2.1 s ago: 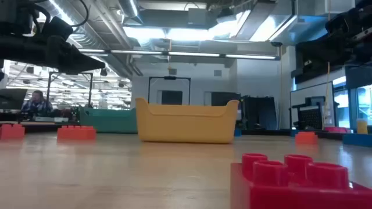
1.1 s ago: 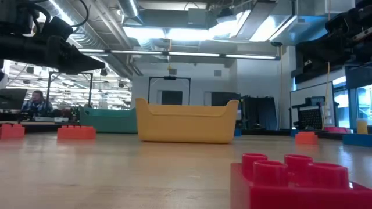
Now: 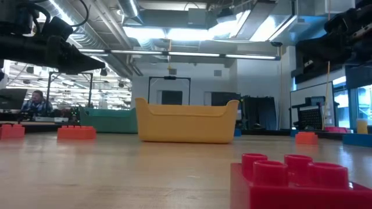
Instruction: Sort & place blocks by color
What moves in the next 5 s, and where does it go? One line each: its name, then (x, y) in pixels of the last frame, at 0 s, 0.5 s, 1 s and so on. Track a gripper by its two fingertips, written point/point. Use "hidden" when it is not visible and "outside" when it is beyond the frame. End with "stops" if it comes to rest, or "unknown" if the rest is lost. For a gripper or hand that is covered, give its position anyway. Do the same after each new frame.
robot's left gripper: (104, 65)/(104, 65) (105, 64)/(105, 64) (104, 45)/(104, 45) (103, 41)/(103, 41) stops
robot's right gripper: (297, 45)/(296, 46) (290, 36)/(290, 36) (285, 37)/(285, 37) (306, 45)/(306, 45) (312, 53)/(316, 56) (305, 70)/(308, 73) (301, 80)/(303, 83) (304, 86)/(306, 89) (304, 91)/(305, 94) (303, 93)/(306, 97) (289, 105)/(296, 106)

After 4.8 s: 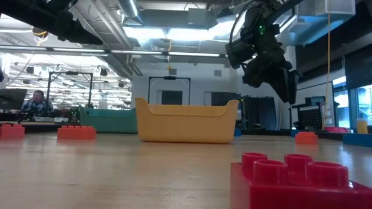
robot's left gripper: (103, 43)/(103, 43) (103, 43)/(103, 43) (94, 40)/(94, 40) (93, 47)/(93, 47) (83, 35)/(83, 35) stops
robot's right gripper: (286, 102)/(292, 104) (297, 107)/(303, 108) (297, 107)/(303, 108) (297, 107)/(303, 108) (297, 107)/(302, 108) (296, 107)/(302, 109) (294, 108)/(300, 109) (284, 106)/(291, 110) (282, 103)/(293, 110) (289, 106)/(298, 111) (288, 109)/(297, 112)

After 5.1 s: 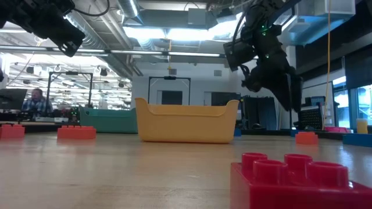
small orange brick: (306, 138) (306, 138) (306, 138) (306, 138) (306, 138) (306, 138) (304, 137) (297, 133) (278, 114) (245, 87) (224, 81)
robot's left gripper: (84, 34)/(84, 34) (84, 34)/(84, 34) (84, 34)/(84, 34) (84, 35)/(84, 35) (84, 35)/(84, 34) (84, 35)/(84, 35) (88, 39)/(88, 39) (87, 39)/(87, 39) (87, 39)/(87, 39) (89, 41)/(89, 41) (93, 30)/(93, 30)
robot's right gripper: (289, 111)/(298, 112) (307, 132)/(315, 133) (293, 137)/(302, 137) (305, 145)/(315, 145) (304, 146)/(313, 145) (305, 146)/(312, 145) (305, 146)/(311, 145) (307, 145)/(312, 144) (281, 122)/(285, 123) (234, 72)/(237, 77) (218, 78)/(221, 82)

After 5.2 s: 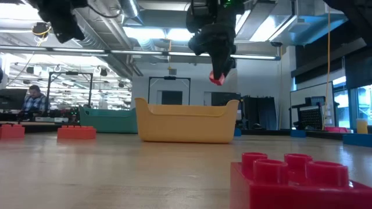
small orange brick: (217, 78) (210, 96) hidden hidden hidden hidden hidden hidden hidden hidden hidden
robot's left gripper: (85, 38)/(85, 38) (104, 44)/(104, 44) (106, 41)/(106, 41) (107, 40)/(107, 40) (107, 40)/(107, 40) (106, 40)/(106, 40) (104, 45)/(104, 45) (104, 55)/(105, 53) (100, 73)/(101, 69) (100, 73)/(100, 69) (92, 73)/(91, 68)
robot's right gripper: (216, 80)/(218, 84) (210, 103)/(210, 106) (208, 136)/(207, 136) (208, 138)/(207, 138) (206, 127)/(204, 128) (197, 84)/(196, 89) (206, 54)/(204, 61) (208, 38)/(208, 46) (209, 38)/(208, 46) (219, 12)/(218, 22) (226, 2)/(225, 12)

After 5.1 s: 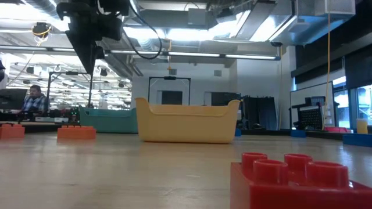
robot's left gripper: (91, 72)/(89, 67) (87, 70)/(84, 65) (84, 69)/(79, 64) (83, 68)/(79, 63) (83, 68)/(79, 63) (84, 68)/(82, 63) (82, 71)/(82, 65) (89, 73)/(79, 59) (94, 91)/(80, 86) (89, 109)/(74, 108) (84, 126)/(66, 126)
robot's right gripper: outside/(231, 1) outside (271, 21)/(265, 33) stops

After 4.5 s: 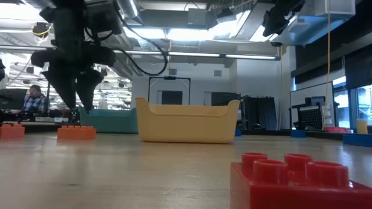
long orange brick: (76, 133) (76, 133) (76, 133) (76, 133) (77, 133) (78, 133) (106, 105) (140, 70) (170, 50) (181, 88) hidden
robot's left gripper: (89, 109)/(74, 108) (84, 126)/(66, 126) (75, 138)/(58, 141) (76, 138)/(60, 141) (78, 137)/(64, 140) (75, 138)/(68, 140) (96, 114)/(96, 113) (132, 70)/(135, 66) (169, 57)/(172, 53) (177, 103)/(180, 101) (178, 130)/(180, 129)

